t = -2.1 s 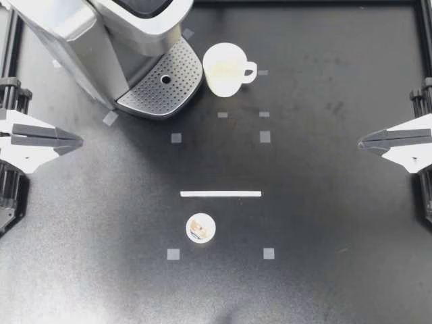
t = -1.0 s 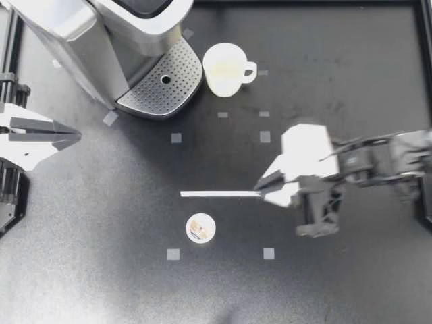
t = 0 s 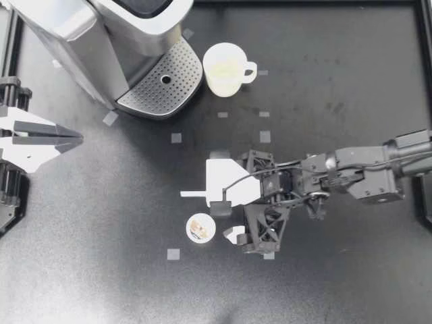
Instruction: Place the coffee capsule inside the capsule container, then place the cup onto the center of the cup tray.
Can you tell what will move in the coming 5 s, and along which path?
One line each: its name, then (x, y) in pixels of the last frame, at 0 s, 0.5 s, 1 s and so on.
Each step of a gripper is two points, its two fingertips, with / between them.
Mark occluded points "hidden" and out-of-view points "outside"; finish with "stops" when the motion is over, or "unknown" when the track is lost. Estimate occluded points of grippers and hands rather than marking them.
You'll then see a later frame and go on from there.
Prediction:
coffee capsule: (200, 228) (200, 228) (200, 228) (200, 228) (200, 228) (200, 228) (209, 218) (221, 207) (246, 192) (270, 179) (270, 177)
robot's left gripper: (71, 137)/(71, 142) (71, 138)/(70, 143) (70, 137)/(69, 142) (70, 137)/(69, 142) (70, 138)/(69, 143) (70, 138)/(70, 143) (77, 137)/(77, 142) (151, 84)/(152, 89) (165, 50)/(167, 55) (183, 63)/(184, 67) (177, 60)/(177, 63)
robot's right gripper: (227, 238)/(226, 186) (220, 247)/(218, 195) (214, 249)/(211, 198) (208, 250)/(204, 199) (204, 250)/(200, 199) (203, 242)/(201, 208) (205, 238)/(203, 207) (227, 216)/(229, 184) (252, 205)/(255, 174) (279, 191)/(280, 160) (278, 188)/(280, 157)

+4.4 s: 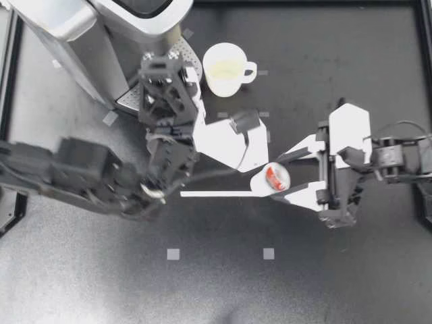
coffee capsule: (270, 179) (270, 178) (270, 176) (270, 175) (269, 175) (268, 175) (267, 174) (264, 172) (259, 169) (251, 160) (236, 81)
silver coffee machine lid: (144, 13) (144, 13) (144, 13) (143, 12) (140, 9) (139, 6) (137, 6) (134, 5) (124, 4) (119, 3) (119, 3)
robot's left gripper: (185, 66)/(186, 70) (177, 60)/(178, 63) (170, 49)/(171, 51) (167, 37)/(168, 40) (160, 25)/(161, 28) outside outside outside outside outside outside
robot's right gripper: (277, 192)/(278, 161) (278, 189)/(280, 158) (278, 188)/(279, 157) (277, 188)/(279, 157) (277, 188)/(279, 157) (276, 187)/(278, 156) (275, 186)/(277, 156) (272, 185)/(274, 153) (268, 183)/(270, 152) (261, 173)/(263, 141) (243, 105)/(251, 70)

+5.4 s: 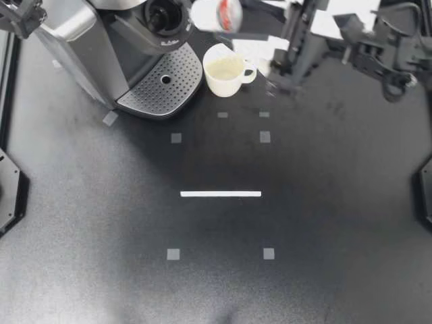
coffee capsule: (216, 15) (189, 11) (178, 14) (176, 13) (173, 13) (167, 14) (165, 15) (165, 15) (165, 15) (159, 11) hidden
silver coffee machine lid: (119, 3) (119, 3) (119, 3) (119, 3) (119, 3) (119, 3) (119, 3) (119, 3) (119, 3) (128, 6) (140, 10)
robot's right gripper: (224, 34)/outside (193, 26)/outside (181, 29)/outside (180, 28)/outside (176, 30)/outside (170, 35)/outside (177, 39)/outside (227, 97)/(235, 54) (252, 91)/(258, 53) stops

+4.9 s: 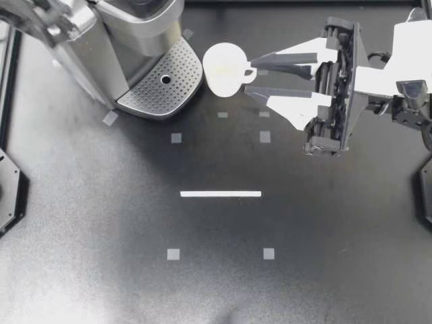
white cup: (226, 70) (226, 70) (226, 70) (226, 70) (226, 70) (226, 70) (226, 70) (226, 70) (226, 70) (221, 69) (208, 68)
robot's left gripper: outside outside (139, 2)/(141, 5) outside outside (45, 7)/(48, 11) (36, 6)/(39, 10) (40, 8)/(43, 13) (42, 11)/(45, 15) stops
robot's right gripper: (252, 91)/(259, 53) (252, 92)/(259, 54) (254, 96)/(261, 59) (256, 71)/(265, 37) (271, 30)/outside (266, 45)/(269, 19) (257, 67)/(258, 33) (255, 72)/(257, 39) (252, 77)/(253, 46) (250, 71)/(251, 58) (245, 67)/(245, 62)

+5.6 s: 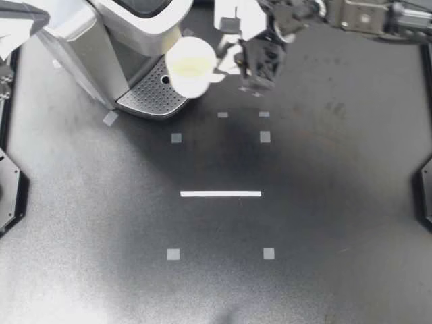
white cup: (192, 67) (183, 66) (174, 66) (172, 67) stops
robot's left gripper: (34, 17)/(37, 21) (35, 19)/(38, 23) (36, 20)/(39, 25) (36, 23)/(39, 27) (35, 22)/(38, 26) (44, 21)/(46, 25) (72, 1)/(75, 5) outside outside outside outside
robot's right gripper: (217, 65)/(218, 60) (203, 62)/(203, 57) (200, 63)/(200, 58) (196, 65)/(196, 60) (196, 79)/(197, 48) (218, 88)/(219, 56) (246, 119)/(246, 86) (263, 140)/(262, 108) (269, 139)/(269, 107) stops

